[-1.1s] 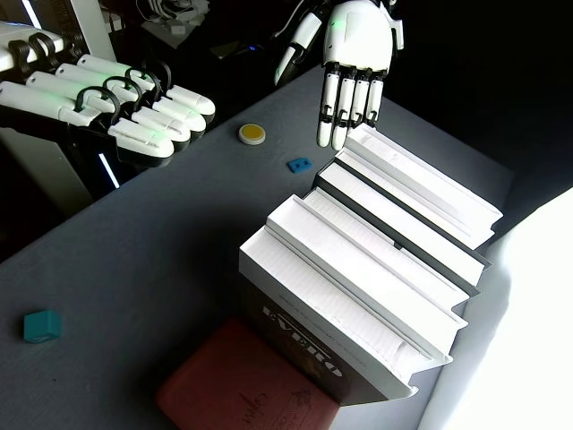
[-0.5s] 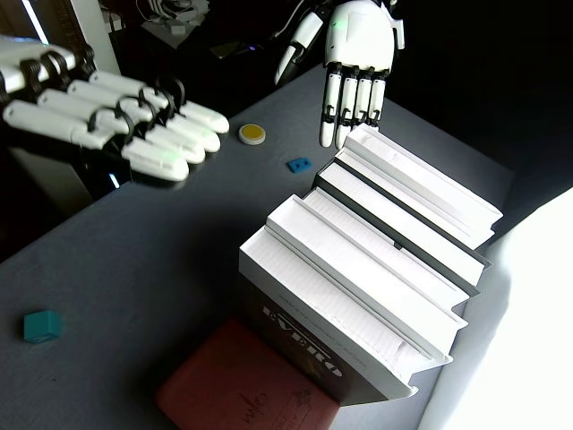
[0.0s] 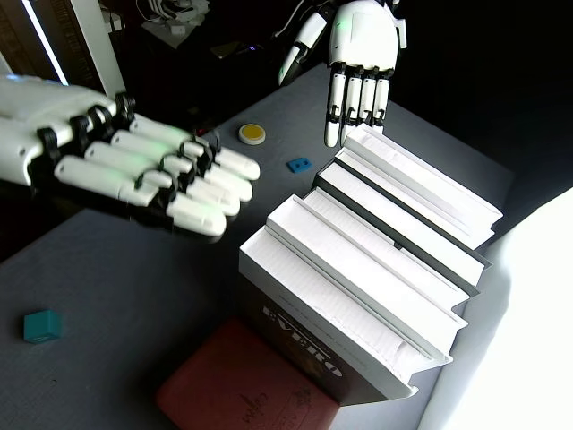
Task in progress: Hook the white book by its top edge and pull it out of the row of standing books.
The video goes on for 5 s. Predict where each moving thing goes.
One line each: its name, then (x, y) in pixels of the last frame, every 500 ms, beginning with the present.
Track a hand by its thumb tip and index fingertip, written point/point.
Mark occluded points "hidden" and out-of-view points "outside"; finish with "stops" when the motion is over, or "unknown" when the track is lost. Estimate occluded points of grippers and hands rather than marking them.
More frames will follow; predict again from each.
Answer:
white hardcover book: (338, 299) (338, 299) (338, 299) (335, 298) (321, 285) (300, 267) (284, 255) (275, 251) (269, 249) (263, 247) (259, 250)
left robot hand: (0, 264)/(223, 228) (16, 286)/(268, 239) (34, 299)/(287, 258) (32, 301)/(280, 267) (14, 277)/(246, 244) (0, 243)/(203, 213) (0, 220)/(176, 195) (0, 218)/(166, 192) (0, 225)/(161, 200) (0, 233)/(156, 209) (0, 246)/(154, 225)

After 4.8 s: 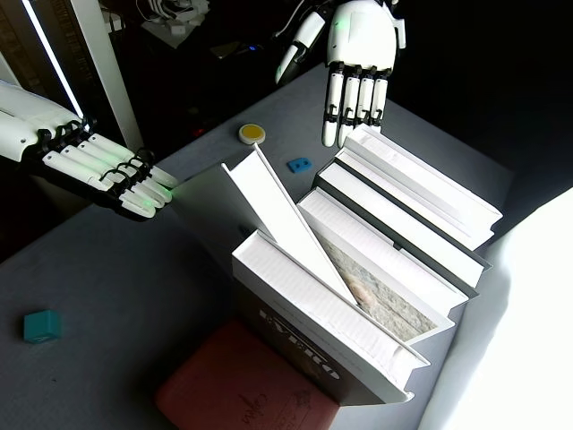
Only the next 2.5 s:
white hardcover book: (260, 245) (257, 256) (255, 268) (252, 277) stops
left robot hand: (0, 237)/(153, 214) (0, 260)/(155, 240) (0, 275)/(149, 259) (0, 269)/(133, 254) (0, 218)/(146, 198) (0, 167)/(168, 129)
right robot hand: (278, 83)/(328, 146) (282, 84)/(332, 146) (284, 85)/(334, 146) (283, 84)/(333, 145) (284, 85)/(334, 146) (290, 86)/(338, 146)

